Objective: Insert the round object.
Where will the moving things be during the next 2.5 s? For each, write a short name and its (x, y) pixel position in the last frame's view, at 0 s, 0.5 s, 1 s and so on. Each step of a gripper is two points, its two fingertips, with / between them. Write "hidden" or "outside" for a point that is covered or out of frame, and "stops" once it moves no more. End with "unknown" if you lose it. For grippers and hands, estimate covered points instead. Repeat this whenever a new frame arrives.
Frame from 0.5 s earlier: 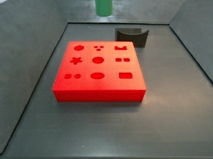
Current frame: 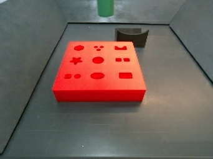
green cylinder: (105, 8) (109, 10) (104, 20) (102, 29) (100, 39) (98, 47)
robot gripper: outside outside (97, 13)/(112, 12) (95, 24)/(110, 24) (93, 36)/(107, 37) (91, 46)/(104, 47)

